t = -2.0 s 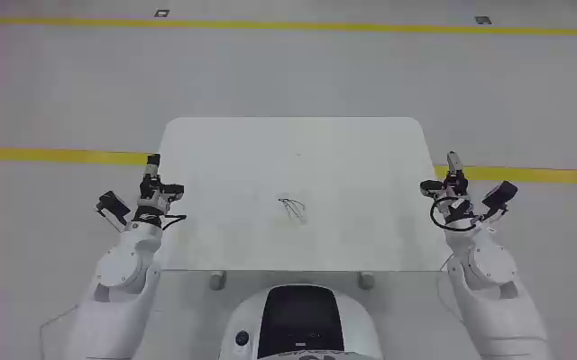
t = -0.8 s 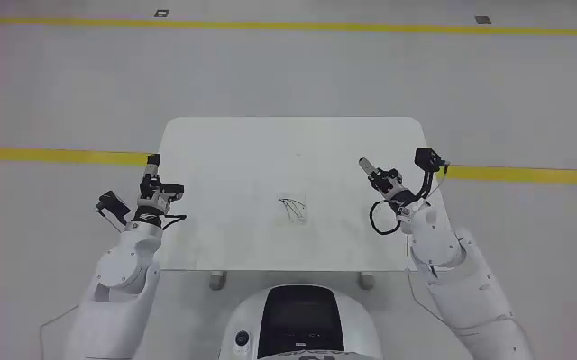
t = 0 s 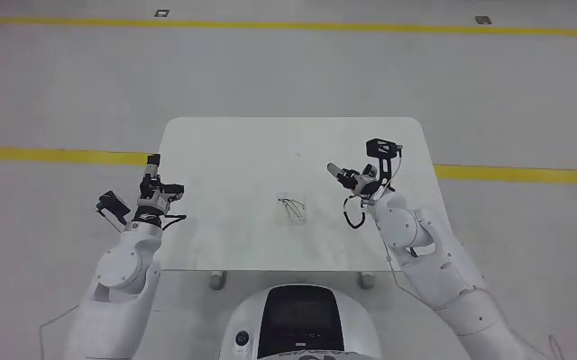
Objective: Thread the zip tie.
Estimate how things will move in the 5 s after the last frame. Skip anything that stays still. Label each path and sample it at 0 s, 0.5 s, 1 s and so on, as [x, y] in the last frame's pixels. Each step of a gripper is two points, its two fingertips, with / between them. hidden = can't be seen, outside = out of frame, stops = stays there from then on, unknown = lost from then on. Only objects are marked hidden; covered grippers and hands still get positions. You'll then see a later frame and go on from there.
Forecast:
robot's right gripper: [325, 166]/[365, 173] [302, 179]/[346, 167] [294, 185]/[337, 164] [286, 210]/[317, 176] [284, 217]/[309, 179] [278, 218]/[304, 183] [276, 227]/[300, 190] [272, 227]/[298, 193] [270, 224]/[299, 191] [274, 219]/[295, 195] [281, 212]/[292, 202]

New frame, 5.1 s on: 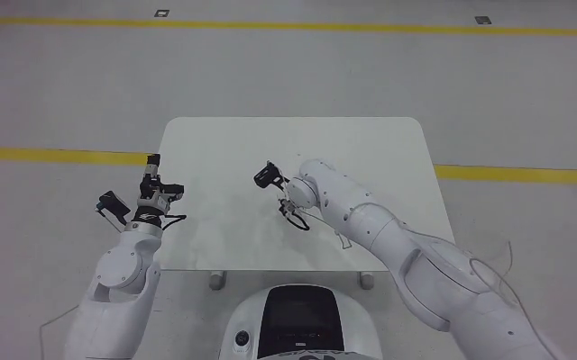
robot's right gripper: [281, 212]/[291, 203] [282, 215]/[289, 209] [281, 218]/[290, 210] [283, 218]/[290, 211] [283, 221]/[291, 214] [282, 223]/[289, 216] [285, 221]/[288, 218] [287, 215]/[287, 215] [288, 212]/[288, 211] [292, 208]/[292, 208] [290, 203]/[290, 203]

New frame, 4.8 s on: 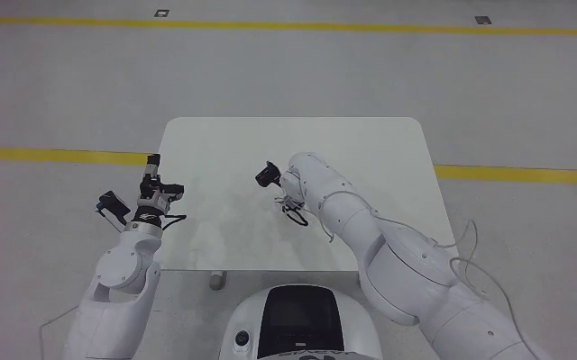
black zip tie: [288, 201] [285, 193] [276, 188] [268, 187] [255, 177] [247, 174] [247, 172] [248, 164] [248, 160] [250, 158] [253, 156]
robot's right gripper: [291, 207]/[292, 207] [290, 199]/[290, 199] [279, 193]/[279, 193] [274, 193]/[275, 193] [256, 183]/[256, 183] [247, 180]/[247, 180] [247, 180]/[247, 180] [247, 180]/[247, 180] [248, 167]/[248, 167] [249, 164]/[249, 164] [250, 161]/[250, 162]

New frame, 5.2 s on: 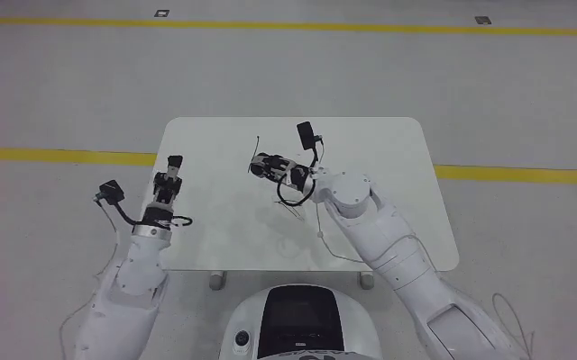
robot's left gripper: [168, 176]/[176, 157] [164, 169]/[194, 163] [163, 164]/[217, 175] [164, 162]/[222, 182] [164, 160]/[221, 183] [183, 156]/[228, 189] [198, 151]/[237, 187] [199, 149]/[237, 186] [207, 147]/[238, 183] [221, 154]/[236, 173] [226, 157]/[237, 171]

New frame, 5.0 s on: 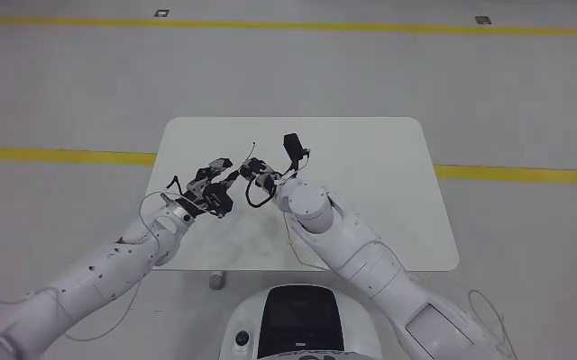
black zip tie: [247, 158] [247, 158] [246, 159] [248, 159] [248, 159] [247, 159] [247, 161] [244, 163] [237, 157] [229, 151] [230, 159]
robot's left gripper: [226, 157]/[237, 171] [228, 158]/[236, 170] [231, 159]/[239, 171] [237, 162]/[241, 170] [238, 163]/[242, 171] [240, 165]/[242, 170] [240, 168]/[240, 168] [235, 169]/[235, 169] [231, 167]/[231, 168] [216, 148]/[216, 149] [220, 162]/[220, 162]
robot's right gripper: [243, 162]/[244, 163] [243, 163]/[244, 163] [242, 163]/[243, 164] [245, 163]/[245, 163] [244, 163]/[244, 163] [243, 163]/[243, 164] [243, 164]/[243, 164] [242, 149]/[263, 177] [248, 147]/[270, 177] stops

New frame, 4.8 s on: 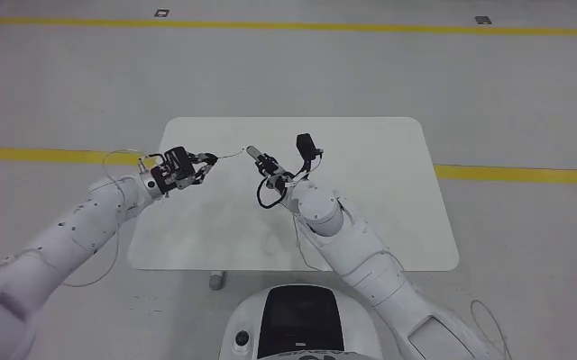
black zip tie: [228, 157] [233, 162] [245, 157] [257, 152] [269, 148] [269, 162] [260, 175] [244, 182] [237, 187] [240, 193] [246, 199]
robot's left gripper: [218, 157]/[218, 157] [222, 163]/[222, 163] [224, 153]/[224, 153] [246, 143]/[246, 143] [258, 149]/[258, 149] [255, 167]/[256, 167] [258, 176]/[258, 176] [226, 184]/[226, 184] [220, 192]/[220, 192] [224, 198]/[224, 197] [232, 202]/[232, 202]
robot's right gripper: [248, 147]/[270, 177] [248, 147]/[270, 177] [261, 144]/[282, 174] [274, 146]/[292, 176] [274, 149]/[291, 178] [274, 149]/[291, 178] [274, 149]/[291, 178] [274, 149]/[291, 178] [268, 158]/[282, 185] [255, 171]/[269, 194] [261, 186]/[263, 209]

